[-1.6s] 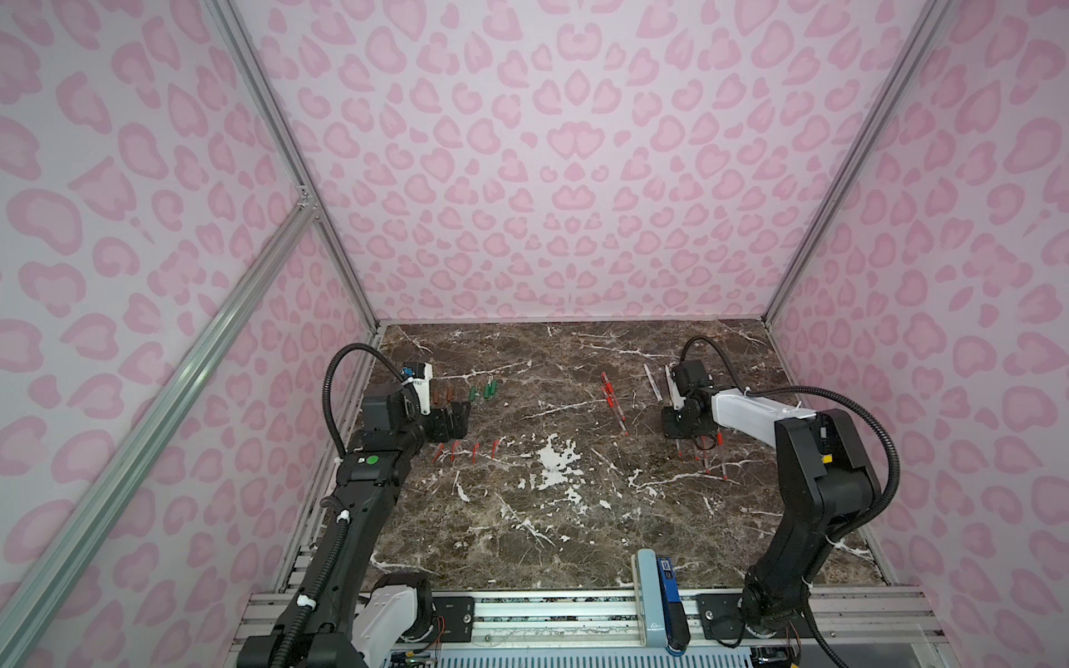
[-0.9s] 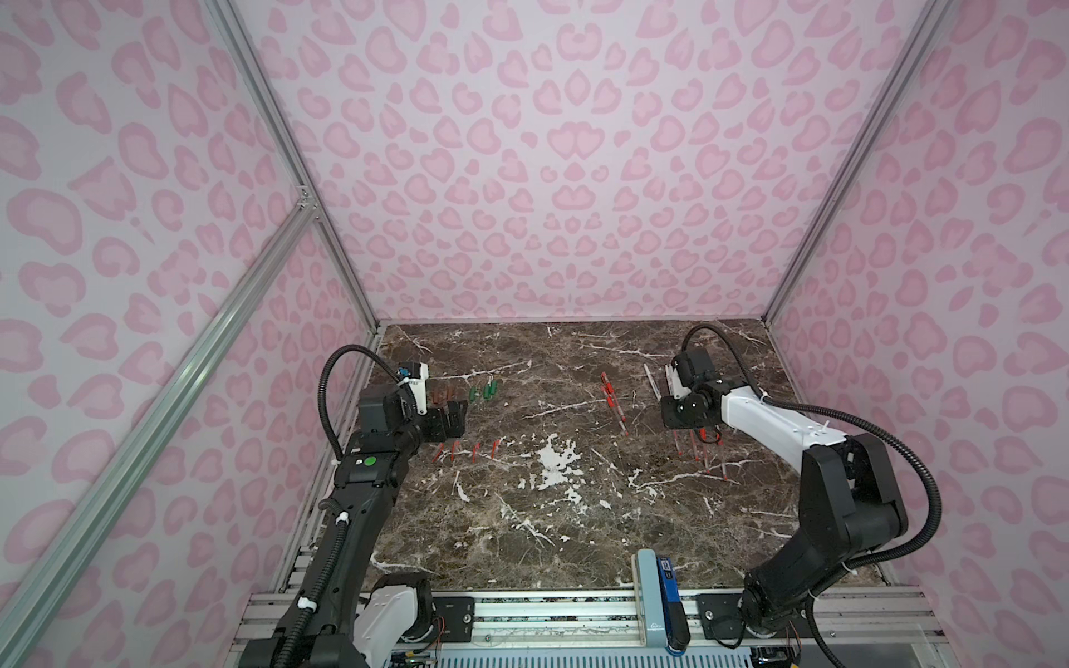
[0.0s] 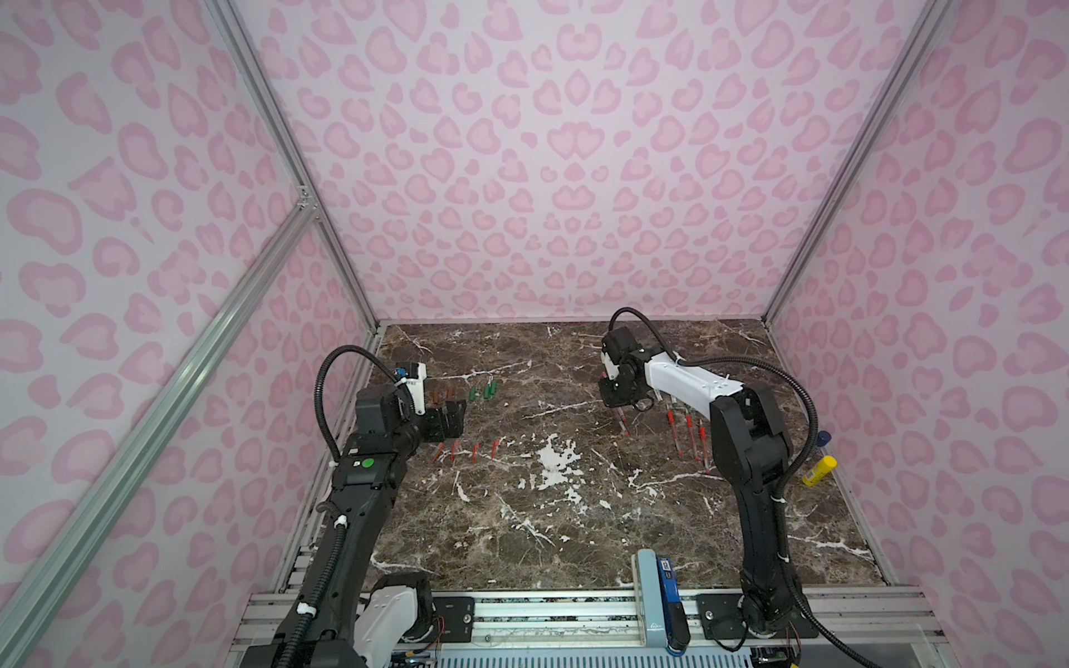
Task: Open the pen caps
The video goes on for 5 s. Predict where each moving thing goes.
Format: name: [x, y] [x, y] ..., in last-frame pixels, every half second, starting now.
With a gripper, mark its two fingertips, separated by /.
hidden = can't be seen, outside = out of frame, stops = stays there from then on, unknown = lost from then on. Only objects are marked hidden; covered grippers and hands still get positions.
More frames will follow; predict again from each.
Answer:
red pen body: [618, 416] [609, 416] [592, 418] [543, 426] [523, 429] [507, 431] [506, 432] [526, 451] [550, 465] [594, 457] [637, 451]
red pen cap: hidden hidden hidden [533, 407] [514, 410] [499, 412] [496, 412] [492, 403] [491, 398] [501, 419] hidden
left gripper: [466, 402]/[463, 433] [466, 402]/[463, 432] [470, 401]/[465, 431] [491, 402]/[476, 431] [498, 402]/[486, 422] [502, 401]/[494, 413] [499, 400]/[494, 410] [495, 389]/[491, 399] [493, 384]/[489, 394] [505, 407]/[500, 417] [514, 431]/[510, 440]
right gripper: [600, 384]/[608, 406] [595, 399]/[602, 418] [584, 414]/[591, 430] [541, 428]/[548, 441] [521, 429]/[528, 443] [503, 432]/[512, 445] [501, 435]/[509, 447] [522, 454]/[530, 466] [546, 468]/[553, 480] [587, 458]/[595, 472] [629, 456]/[635, 470]

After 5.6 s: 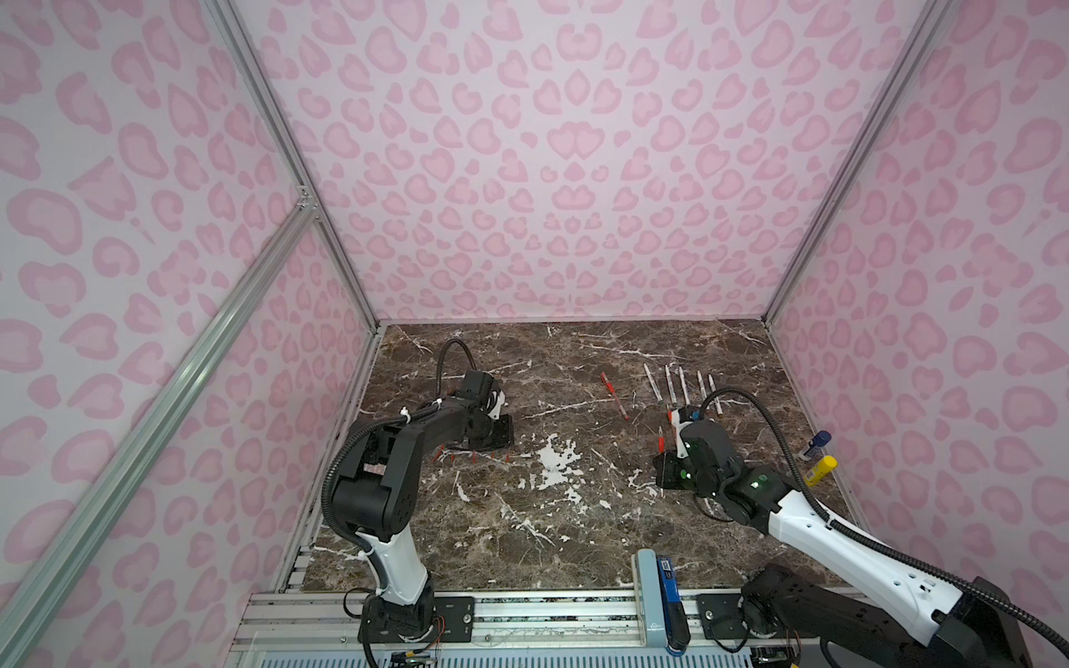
red pen body: [663, 454] [667, 442] [664, 433] [656, 429] stops
red pen body: [615, 396] [615, 396] [615, 396] [615, 396] [615, 396] [615, 396] [615, 396] [615, 396] [615, 399] [595, 404] [533, 419]
red pen cap: [605, 379] [605, 379] [605, 379] [605, 379] [605, 379] [605, 379] [605, 379] hidden hidden [581, 387] [526, 401]
left gripper: [513, 433]/[509, 444] [513, 422]/[508, 442] [496, 414]/[491, 442] [476, 411]/[471, 442] [474, 409]/[469, 440] [473, 407]/[468, 439] [473, 406]/[466, 438] [471, 404]/[465, 438] [471, 404]/[464, 438] [480, 404]/[470, 436] [495, 403]/[479, 432]
right gripper: [655, 458]/[660, 474] [660, 443]/[663, 463] [658, 425]/[659, 447] [648, 411]/[650, 433] [640, 404]/[643, 427] [630, 391]/[633, 413] [619, 378]/[624, 399] [605, 378]/[611, 400] [603, 386]/[610, 406] [592, 403]/[598, 420] [535, 430]/[541, 443]

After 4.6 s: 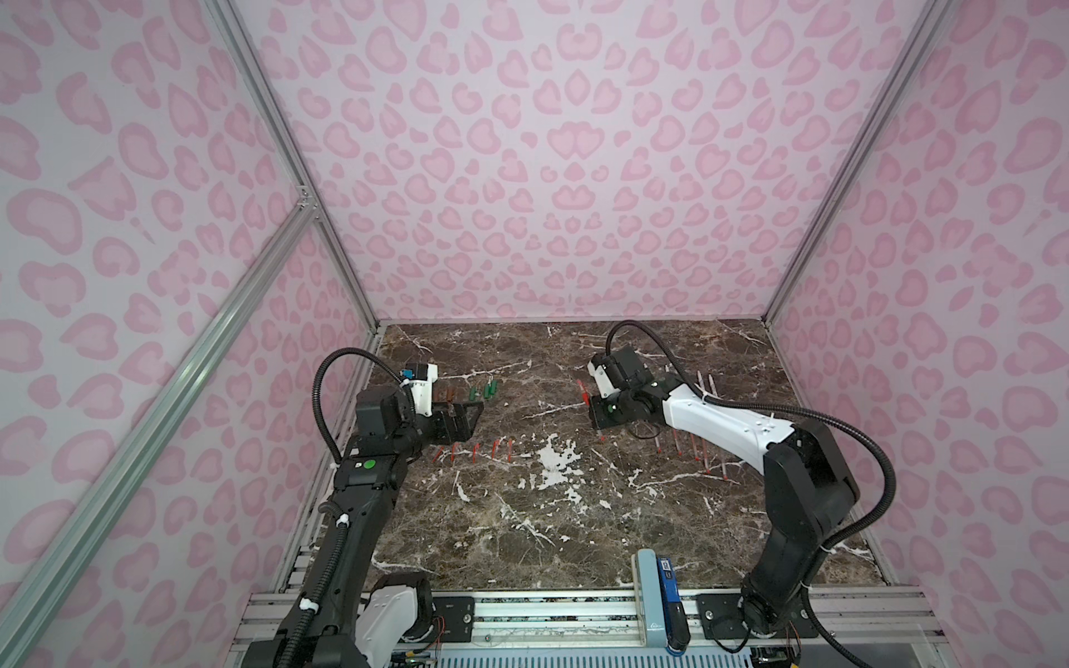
red pen body: [590, 406] [519, 423] [508, 429] [496, 436] [496, 436] [513, 449] [551, 464] [606, 446] [621, 453] [631, 446] [641, 434]
red pen cap: [581, 387] [513, 404] [500, 410] [488, 416] [488, 416] [488, 416] [493, 407] [524, 436] [529, 446] stops
left gripper: [483, 404]/[471, 436] [498, 402]/[481, 431] [495, 402]/[483, 424] [493, 402]/[484, 417] [491, 404]/[484, 416] [490, 404]/[485, 414] [494, 394]/[489, 404] [524, 426]/[521, 434] [533, 434]/[528, 443] [531, 428]/[528, 441] [521, 415]/[516, 437]
right gripper: [590, 407]/[595, 423] [521, 436]/[528, 448] [509, 440]/[516, 452] [496, 444]/[504, 456] [489, 439]/[498, 449] [507, 450]/[515, 462] [546, 466]/[555, 478] [601, 449]/[610, 463] [616, 456]/[623, 469] [626, 449]/[632, 463] [636, 429]/[640, 448]

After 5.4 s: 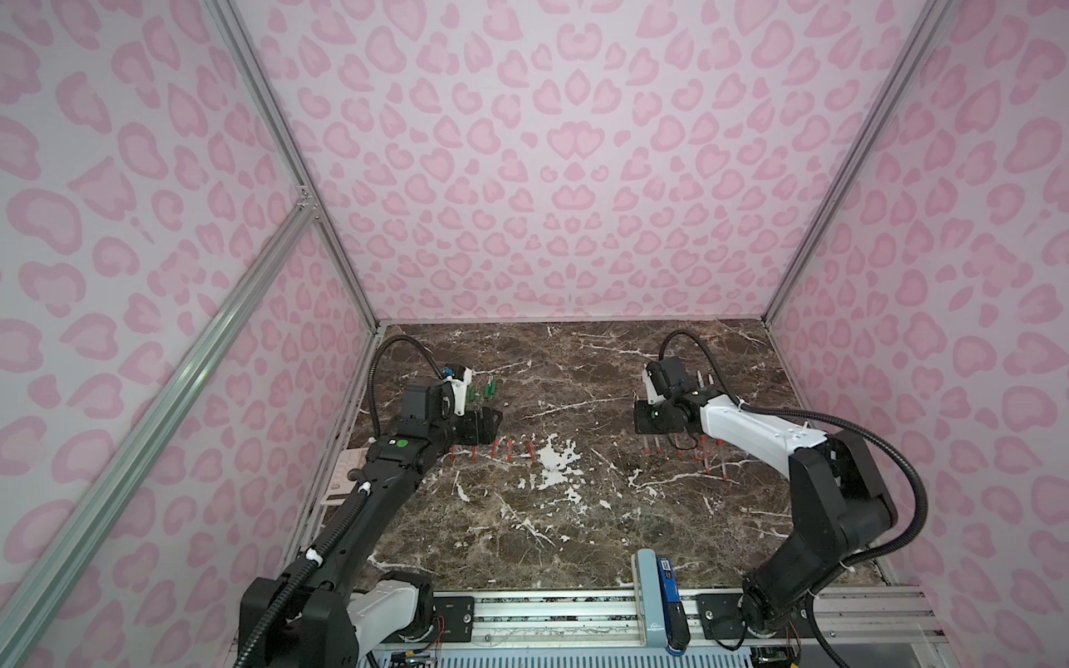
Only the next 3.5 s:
left gripper: [501, 412]/[494, 441] [489, 409]/[483, 438] [476, 405]/[471, 436] [465, 398]/[461, 430] [464, 412]/[462, 443] [464, 423]/[464, 451] [460, 417]/[462, 445] [458, 414]/[461, 441]
right gripper: [635, 407]/[636, 433] [633, 401]/[635, 426] [632, 395]/[634, 420] [643, 385]/[646, 410] [673, 412]/[674, 437] [700, 436]/[698, 459] [703, 421]/[699, 445] [705, 412]/[700, 436]

